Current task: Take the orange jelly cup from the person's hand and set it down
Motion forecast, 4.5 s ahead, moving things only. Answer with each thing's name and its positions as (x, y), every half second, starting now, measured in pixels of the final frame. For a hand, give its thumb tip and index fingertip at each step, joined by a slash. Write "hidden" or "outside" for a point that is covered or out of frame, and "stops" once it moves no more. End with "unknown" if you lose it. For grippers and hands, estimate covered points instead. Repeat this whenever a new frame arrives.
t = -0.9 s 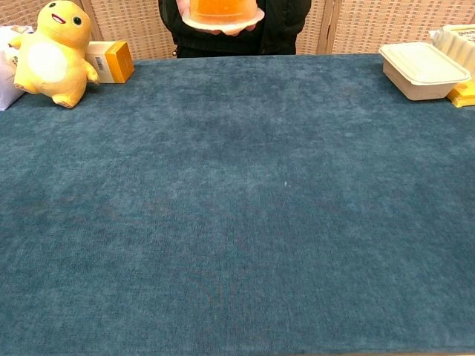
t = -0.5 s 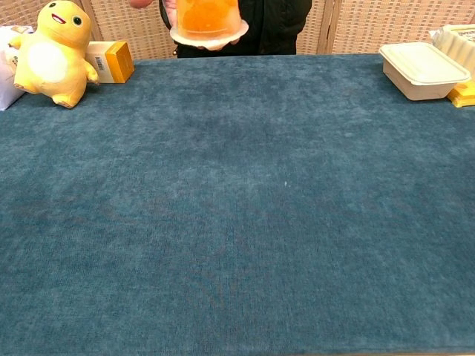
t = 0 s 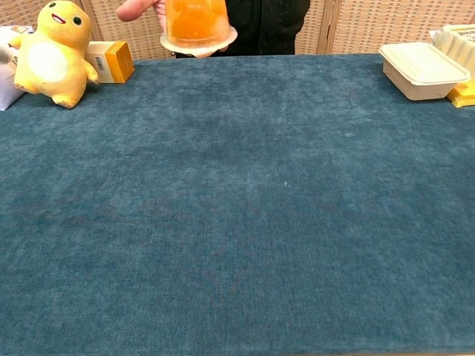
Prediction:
orange jelly cup: (197, 21) (189, 13) (189, 5) (184, 2) hidden (132, 4) (94, 72) (72, 166) (99, 171) (99, 171)
five-fingered robot hand: (8, 58)/(0, 0) (176, 57)/(186, 0) (192, 39)/(199, 0) outside outside outside (76, 125)/(89, 91) (79, 172)/(88, 144) (53, 156)/(84, 67) outside
person's hand: (120, 16)/(189, 54) (122, 7)/(186, 46) (111, 3)/(184, 35) outside (145, 0)/(182, 14) (143, 5)/(193, 25) (141, 16)/(198, 41) (153, 16)/(186, 43) (144, 9)/(175, 39) (129, 4)/(159, 36)

